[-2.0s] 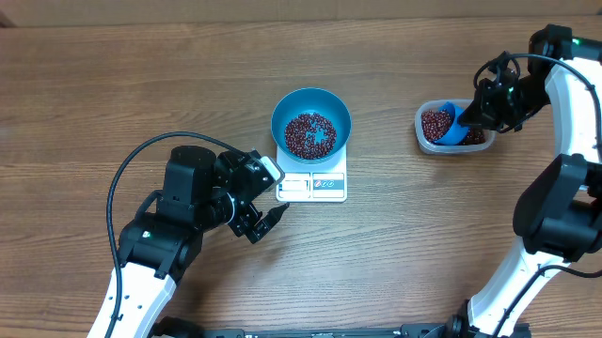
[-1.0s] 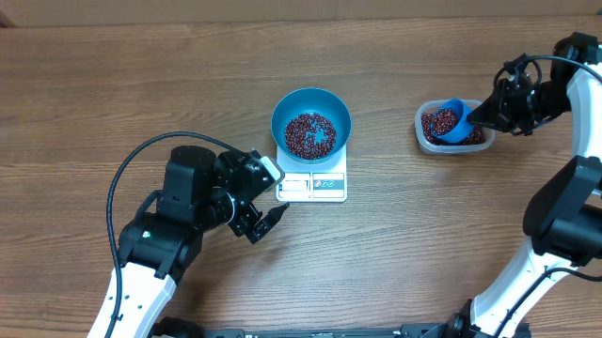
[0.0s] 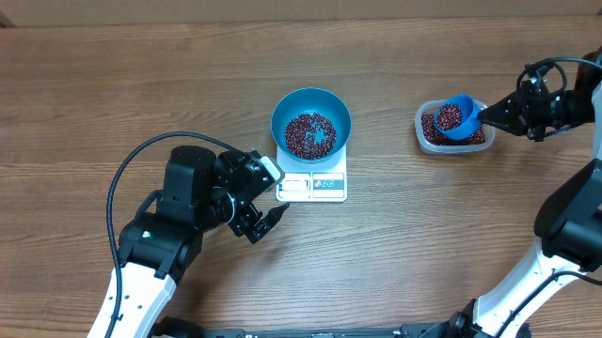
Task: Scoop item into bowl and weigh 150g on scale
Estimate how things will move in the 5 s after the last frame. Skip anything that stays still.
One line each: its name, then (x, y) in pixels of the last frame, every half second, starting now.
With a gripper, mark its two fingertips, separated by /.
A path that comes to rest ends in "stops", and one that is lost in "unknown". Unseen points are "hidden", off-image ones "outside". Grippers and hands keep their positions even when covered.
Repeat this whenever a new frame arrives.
blue plastic scoop: (461, 116) (456, 109) (450, 103) (424, 88) (378, 90) (331, 93) (323, 102) (322, 111) (323, 121) stops
robot's right gripper: (480, 119)/(480, 119) (477, 114)/(477, 114) (472, 109)/(472, 109) (452, 94)/(452, 94) (403, 96)/(403, 96) (355, 100)/(355, 100) (346, 101)/(346, 101) (331, 118)/(331, 118) stops

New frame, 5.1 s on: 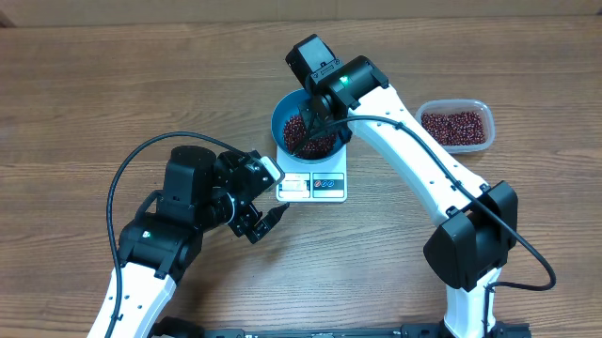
blue plastic scoop: (323, 122) (322, 122) (321, 122) (322, 121) (322, 108) (322, 91) (364, 72) (404, 91) (444, 111) (466, 125) (458, 128)
robot's right gripper: (329, 118)/(329, 118) (328, 119)/(328, 119) (329, 118)/(329, 118) (331, 114)/(331, 114) (328, 112)/(328, 112) (318, 117)/(318, 117) (408, 74)/(408, 74) (501, 90)/(502, 90) (479, 114)/(479, 114) (465, 122)/(465, 122) (457, 131)/(457, 131)

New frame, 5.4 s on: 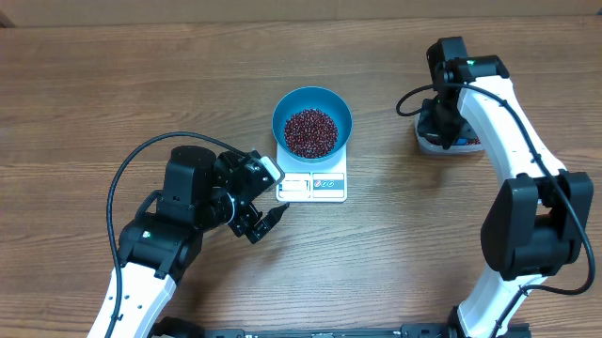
blue plastic scoop: (452, 131) (445, 129) (444, 127) (453, 124) (455, 122) (448, 119) (437, 112) (415, 100) (392, 88) (367, 95) (342, 101)
robot's right gripper: (440, 137)/(440, 137) (430, 134)/(430, 134) (444, 129)/(444, 129) (463, 132)/(463, 132) (467, 130)/(467, 130) (460, 126)/(460, 126) (455, 121)/(455, 121) (453, 113)/(453, 113) (409, 104)/(409, 104) (353, 112)/(353, 112) (341, 115)/(341, 115)

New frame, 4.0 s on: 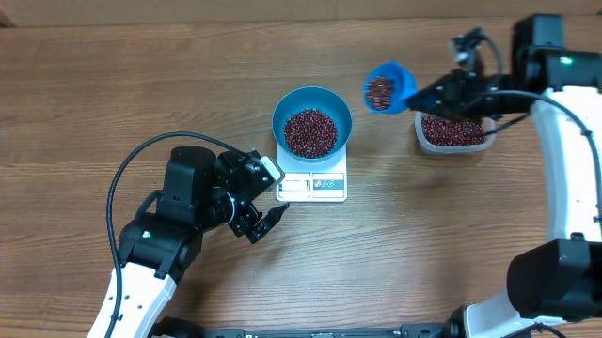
blue plastic scoop: (392, 88) (367, 95) (342, 101) (340, 99) (337, 100) (333, 103) (328, 108) (327, 109) (327, 109) (327, 109) hidden
robot's right gripper: (409, 104)/(409, 104) (353, 112)/(353, 112) (341, 115)/(341, 115) (345, 109)/(345, 109) (338, 113)/(338, 113) (337, 113)/(337, 113) (330, 118)/(330, 118) stops

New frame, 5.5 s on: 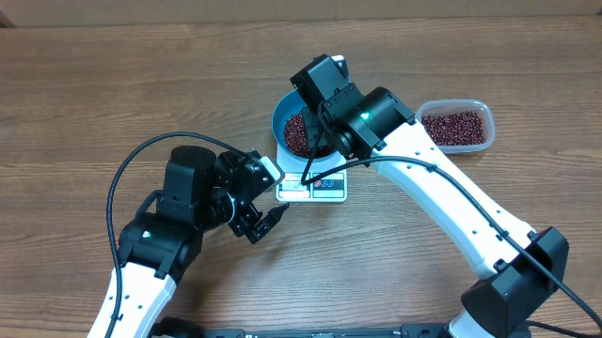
robot's right gripper: (330, 118)/(330, 118) (331, 118)/(331, 118) (332, 117)/(332, 117) (336, 116)/(336, 116) (336, 116)/(336, 116) (336, 116)/(336, 116) (327, 120)/(327, 120) (326, 120)/(326, 120) (337, 114)/(337, 114) (422, 96)/(422, 96) (446, 113)/(446, 113)

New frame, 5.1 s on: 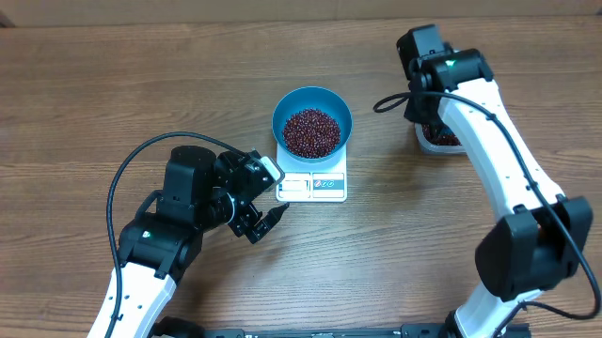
blue plastic scoop: hidden (444, 127) (453, 130) (450, 130) (444, 130) (442, 129) (446, 128) (453, 126) (456, 125) (458, 123) (460, 122)
robot's right gripper: (444, 118)/(444, 118) (443, 123)/(443, 123) (454, 125)/(454, 125) (441, 127)/(441, 127) (431, 131)/(431, 131) (435, 127)/(435, 127) (443, 130)/(443, 130) (456, 134)/(456, 134) (465, 135)/(465, 135) (468, 127)/(468, 127) (469, 126)/(469, 126)

